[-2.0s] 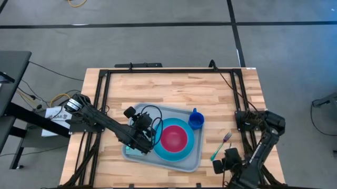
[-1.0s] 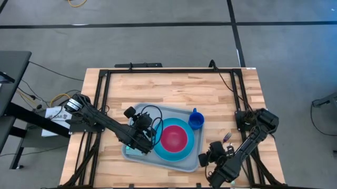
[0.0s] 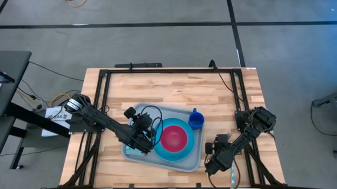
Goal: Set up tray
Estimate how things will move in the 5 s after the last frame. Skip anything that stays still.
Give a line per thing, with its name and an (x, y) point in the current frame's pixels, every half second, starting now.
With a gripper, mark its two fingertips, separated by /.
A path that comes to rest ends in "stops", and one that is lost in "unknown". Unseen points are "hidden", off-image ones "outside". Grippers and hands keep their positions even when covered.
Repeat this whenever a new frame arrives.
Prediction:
fork with teal handle: (221, 146) (221, 146) (219, 144) (217, 143) (215, 142) (211, 141) (199, 142) (178, 132) (155, 119) (146, 128) (141, 135)
robot's left gripper: (147, 113)/(148, 114) (147, 113)/(148, 114) (147, 113)/(148, 114) (147, 113)/(148, 114) (147, 113)/(148, 114) (147, 113)/(148, 114) (141, 110)/(142, 111) (136, 110)/(137, 111) (128, 99)/(129, 100) stops
robot's right gripper: (221, 144)/(225, 144) (221, 144)/(225, 144) (220, 144)/(224, 144) (214, 137)/(218, 137) (213, 136)/(216, 136) (213, 141)/(214, 141) (204, 145)/(205, 145) (169, 125)/(170, 125) (151, 115)/(151, 115) (133, 124)/(134, 124) (138, 127)/(139, 127)

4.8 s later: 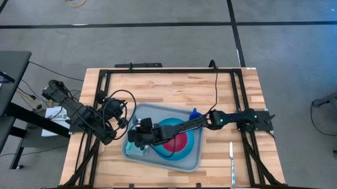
robot's left gripper: (126, 101)/(127, 102) (126, 101)/(127, 102) (125, 106)/(126, 108) (118, 120)/(119, 121) (118, 132)/(120, 133) (132, 140)/(133, 142) (135, 130)/(138, 132) (135, 128)/(138, 129) (140, 131)/(142, 132) (138, 133)/(141, 133) (140, 130)/(141, 130)
robot's right gripper: (137, 127)/(137, 127) (137, 128)/(139, 128) (134, 128)/(136, 127) (152, 119)/(154, 117) (184, 136)/(185, 133) (193, 134)/(194, 131) (202, 117)/(204, 114) (202, 115)/(204, 113) (199, 116)/(201, 115) stops

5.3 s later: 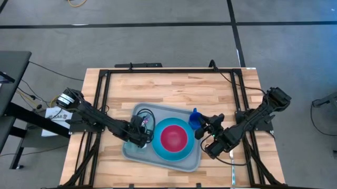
robot's left gripper: (145, 129)/(145, 129) (149, 128)/(149, 128) (141, 130)/(141, 130) (140, 132)/(141, 132) (138, 130)/(139, 131) stops

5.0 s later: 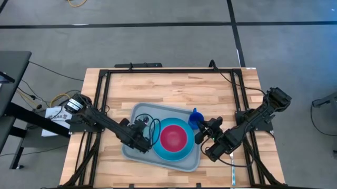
robot's left gripper: (137, 130)/(138, 130) (132, 132)/(133, 133) (130, 128)/(131, 129) (136, 131)/(137, 132) (135, 132)/(137, 134) (136, 128)/(140, 131) (142, 115)/(145, 118) (139, 110)/(143, 113) (138, 112)/(142, 115) (137, 114)/(141, 117) (137, 115)/(141, 118)
robot's right gripper: (196, 121)/(198, 120) (196, 122)/(198, 120) (196, 121)/(197, 120) (195, 122)/(197, 120) (195, 122)/(197, 121) (195, 122)/(197, 121) (197, 133)/(198, 132) (224, 152)/(226, 150) (232, 162)/(234, 161) (234, 164)/(236, 163) (229, 163)/(232, 162)

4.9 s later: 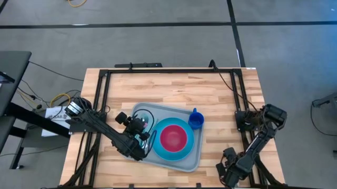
knife with teal handle: hidden (227, 163) (223, 157) (219, 152) (216, 148) (216, 148) (216, 148) (216, 148) (215, 156) (184, 144) (152, 131)
robot's left gripper: (137, 115)/(141, 118) (137, 116)/(141, 119) (135, 121)/(138, 125) (132, 126)/(135, 129) (132, 131)/(135, 134) (131, 131)/(135, 135) (131, 131)/(135, 135) (132, 131)/(135, 135) (134, 133)/(138, 137) (136, 135)/(139, 139) (132, 132)/(136, 137)
robot's right gripper: (230, 164)/(233, 163) (225, 159)/(226, 159) (210, 140)/(210, 140) (214, 143)/(215, 141) (219, 143)/(222, 139) (218, 142)/(221, 139) (214, 146)/(217, 143) (215, 145)/(216, 144) (213, 153)/(214, 153) (195, 151)/(195, 151) (154, 126)/(155, 125)

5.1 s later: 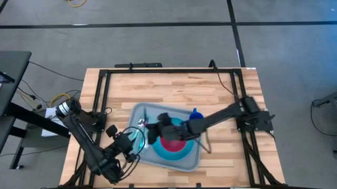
robot's left gripper: (132, 133)/(135, 137) (127, 140)/(130, 145) (126, 143)/(128, 148) (126, 143)/(128, 148) (125, 143)/(128, 148) (127, 142)/(130, 146) (134, 134)/(138, 137) (142, 132)/(145, 135) (141, 126)/(144, 129) (143, 125)/(147, 128) (144, 124)/(146, 126)
robot's right gripper: (147, 126)/(147, 126) (146, 125)/(146, 125) (151, 124)/(151, 124) (145, 127)/(147, 127) (141, 131)/(144, 131) (145, 136)/(147, 133) (184, 129)/(186, 125) (199, 133)/(202, 130) (199, 139)/(202, 136) (198, 140)/(201, 137) (197, 133)/(199, 130)

